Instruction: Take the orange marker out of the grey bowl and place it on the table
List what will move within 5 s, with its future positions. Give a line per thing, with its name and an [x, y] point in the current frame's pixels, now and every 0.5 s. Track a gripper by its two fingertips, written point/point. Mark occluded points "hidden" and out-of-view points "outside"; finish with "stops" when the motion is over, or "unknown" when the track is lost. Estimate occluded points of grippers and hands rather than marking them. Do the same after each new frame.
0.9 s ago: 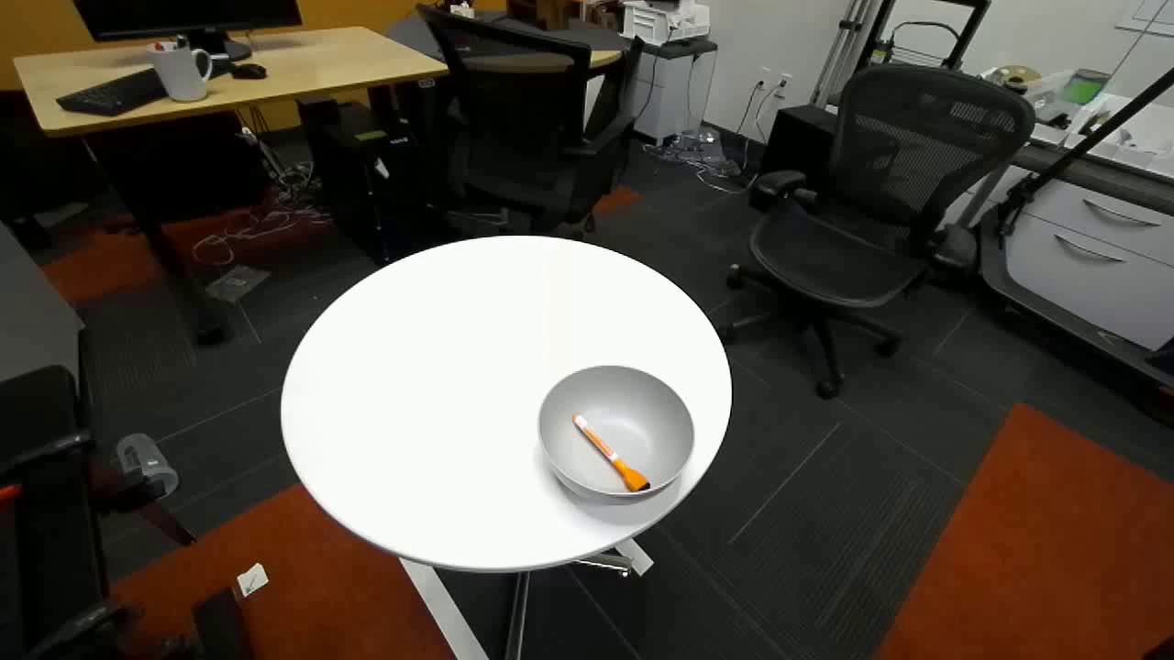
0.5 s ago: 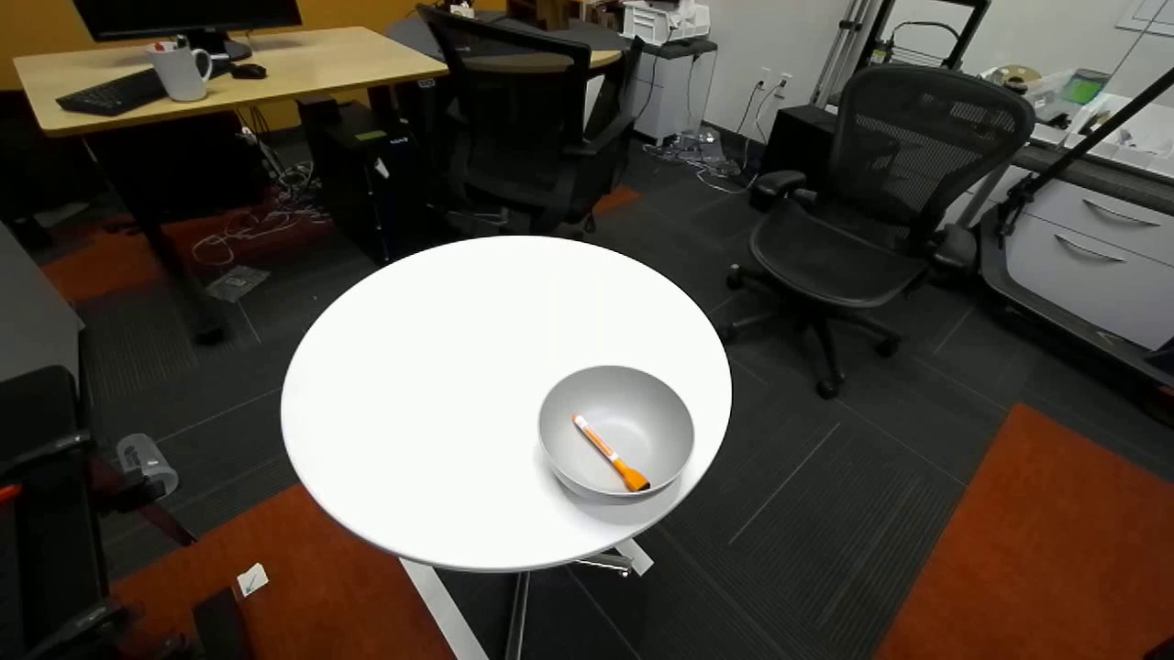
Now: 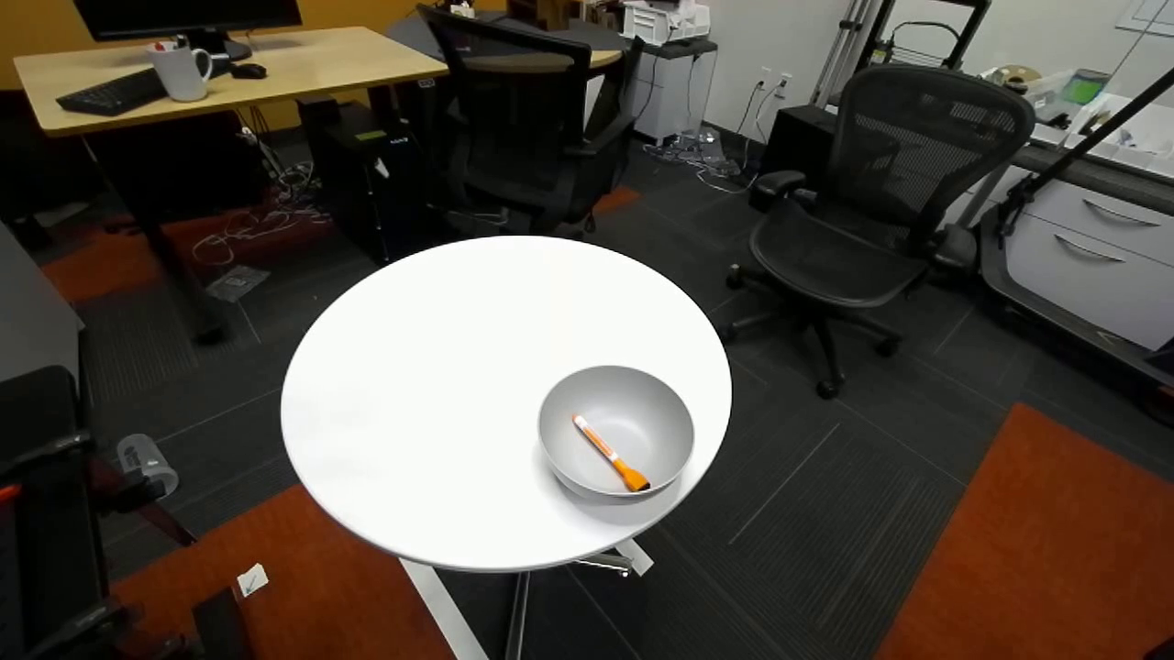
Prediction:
gripper: outside [161, 24]/outside [310, 135]/[353, 88] [448, 238]/[492, 174] [535, 315]/[577, 253] [587, 359]/[626, 302] [580, 402]/[620, 350] [573, 430]/[617, 380] [576, 431]/[620, 381] [575, 438]/[620, 388] [572, 451]/[625, 406]

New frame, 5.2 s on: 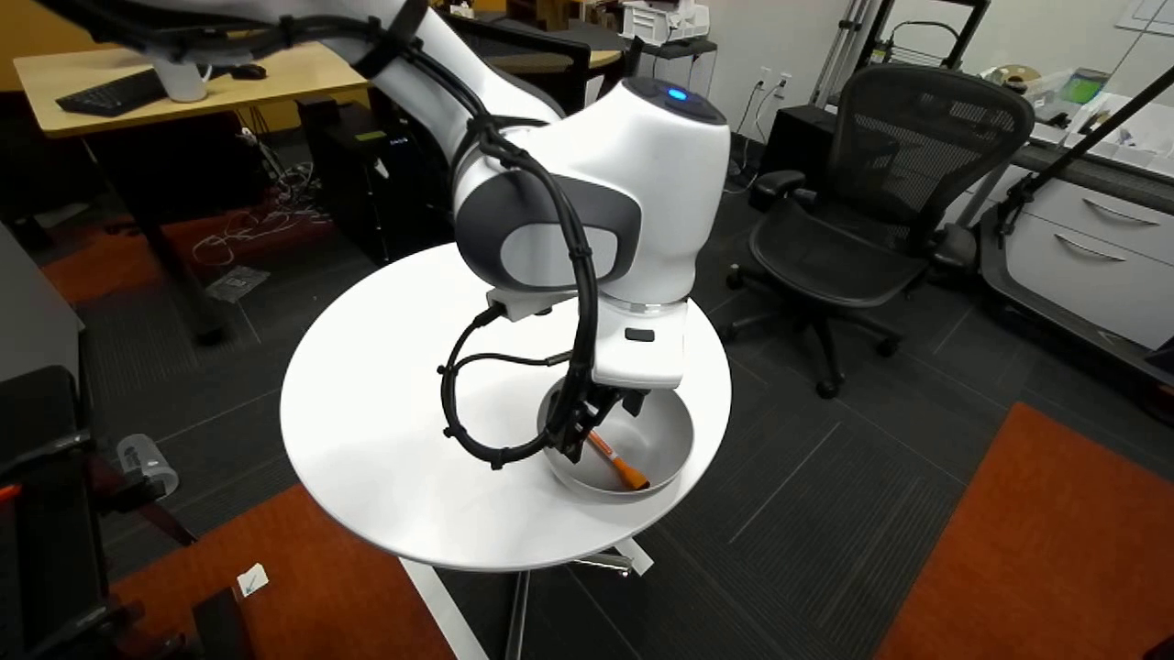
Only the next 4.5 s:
orange marker: [611, 453] [611, 453] [611, 453] [615, 451] [626, 445] [634, 429] [629, 374] [584, 304] [512, 285] [474, 293]
gripper: [575, 456]/[629, 413] [584, 468]/[638, 427] [595, 475]/[647, 434] [617, 474]/[643, 452] [630, 465]/[637, 460] [645, 449]/[651, 443] [651, 396]/[657, 388] [601, 308]/[606, 301] [526, 297]/[530, 291] [490, 302]/[492, 297]

